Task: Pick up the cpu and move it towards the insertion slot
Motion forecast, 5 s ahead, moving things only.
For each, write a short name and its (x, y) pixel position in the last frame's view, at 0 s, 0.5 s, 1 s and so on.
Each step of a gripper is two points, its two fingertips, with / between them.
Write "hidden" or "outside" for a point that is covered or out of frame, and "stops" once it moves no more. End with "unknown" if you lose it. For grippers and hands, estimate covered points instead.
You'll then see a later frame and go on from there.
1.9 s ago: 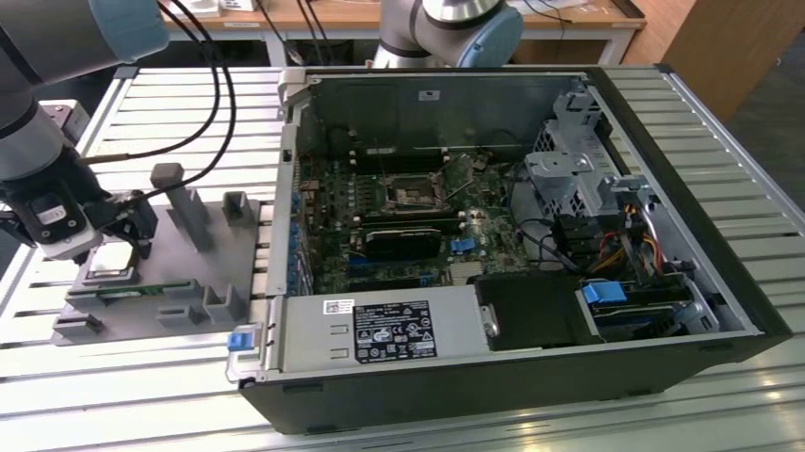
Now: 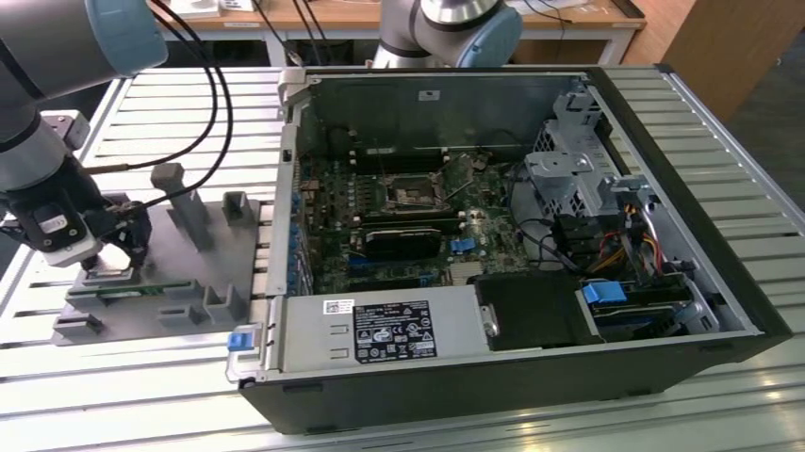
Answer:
silver square CPU: (112, 259) (106, 251) (98, 242) (88, 231) (77, 219) (66, 207) (54, 194) (40, 178) (26, 163) (12, 147) (22, 142)
gripper: (143, 269)/(97, 273) (135, 265)/(98, 268) (127, 255)/(88, 258) (118, 244)/(78, 247) (109, 233)/(67, 236) (98, 221)/(55, 224) (87, 208)/(42, 211) (75, 194)/(27, 197) (62, 179)/(12, 181) (49, 163)/outside (57, 162)/(4, 164)

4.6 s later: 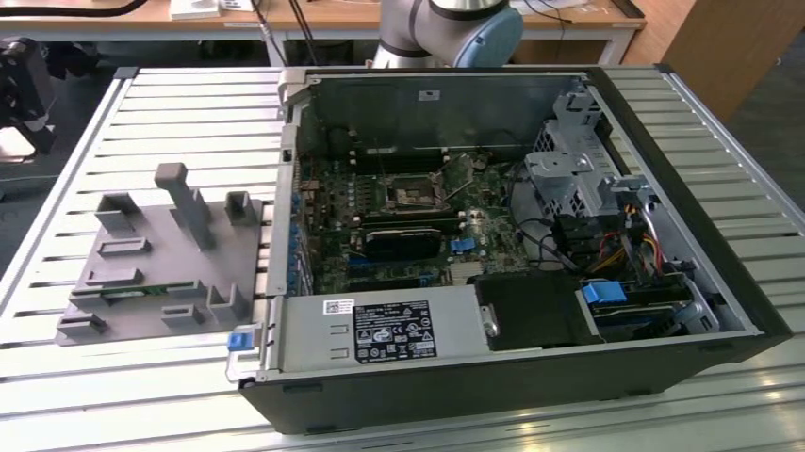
silver square CPU: (9, 144) (25, 141) (41, 137) (57, 134) (74, 130) (93, 127) (114, 126) (137, 124) (160, 123) (182, 122) (205, 121)
gripper: (49, 163)/outside (60, 162)/(8, 164) (76, 159)/(25, 161) (93, 153)/(42, 155) (108, 146)/(59, 148) (127, 142)/(78, 144) (148, 141)/(100, 143) (170, 140)/(122, 142) (192, 139)/(145, 141) (213, 138)/(167, 140) (235, 137)/(189, 139)

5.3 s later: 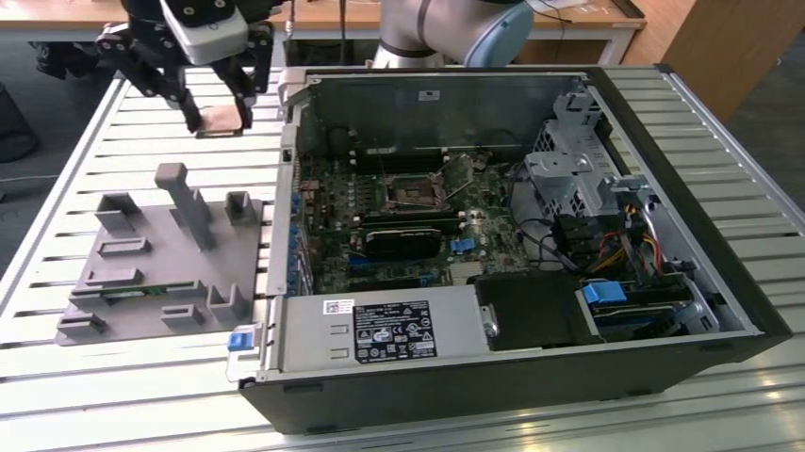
silver square CPU: (219, 121) (241, 119) (264, 118) (284, 117) (303, 116) (320, 115) (335, 113) (356, 110) (369, 110) (385, 109) (402, 108)
gripper: (248, 136)/(203, 138) (269, 135)/(224, 137) (290, 134)/(246, 136) (310, 133)/(267, 135) (329, 132)/(286, 134) (344, 130)/(302, 132) (358, 127)/(318, 129) (376, 124)/(336, 126) (391, 123)/(351, 124) (406, 122)/(367, 123) (423, 121)/(384, 122)

